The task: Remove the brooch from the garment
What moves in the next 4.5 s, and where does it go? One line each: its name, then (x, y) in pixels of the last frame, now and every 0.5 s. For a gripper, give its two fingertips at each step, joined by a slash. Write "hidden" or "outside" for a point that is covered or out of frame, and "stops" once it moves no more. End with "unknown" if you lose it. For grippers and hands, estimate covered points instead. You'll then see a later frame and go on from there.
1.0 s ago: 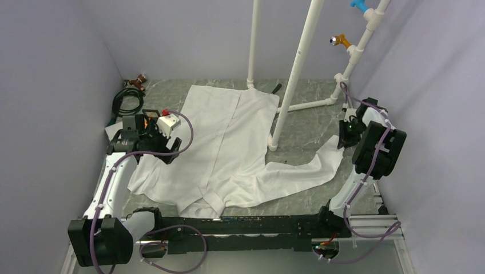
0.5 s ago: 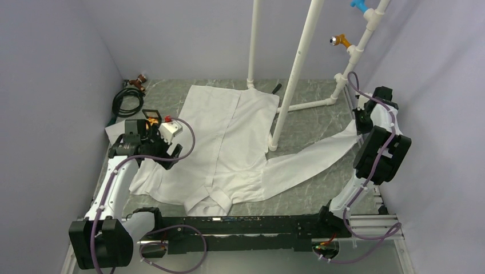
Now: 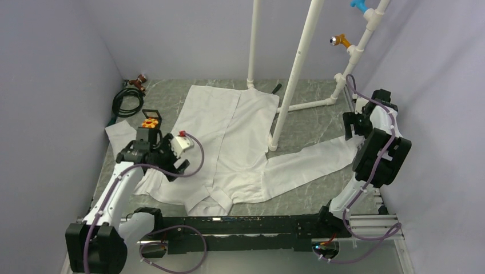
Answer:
robot's left gripper: (173, 155)/(183, 173) (216, 181)/(216, 197) (225, 197)/(223, 207) (227, 208)/(224, 214) (217, 155)/(219, 177) (133, 136)/(150, 143) (125, 148)/(136, 155) (113, 143)/(122, 148) (106, 136)/(126, 144) (126, 115)/(148, 124)
robot's right gripper: (346, 139)/(364, 137) (321, 134)/(338, 134) (319, 141)/(337, 142) (319, 141)/(337, 142) (316, 140)/(333, 141) (313, 138)/(329, 137) (312, 139)/(329, 138) (313, 141)/(331, 140) (313, 141)/(331, 140) (305, 138)/(324, 133)

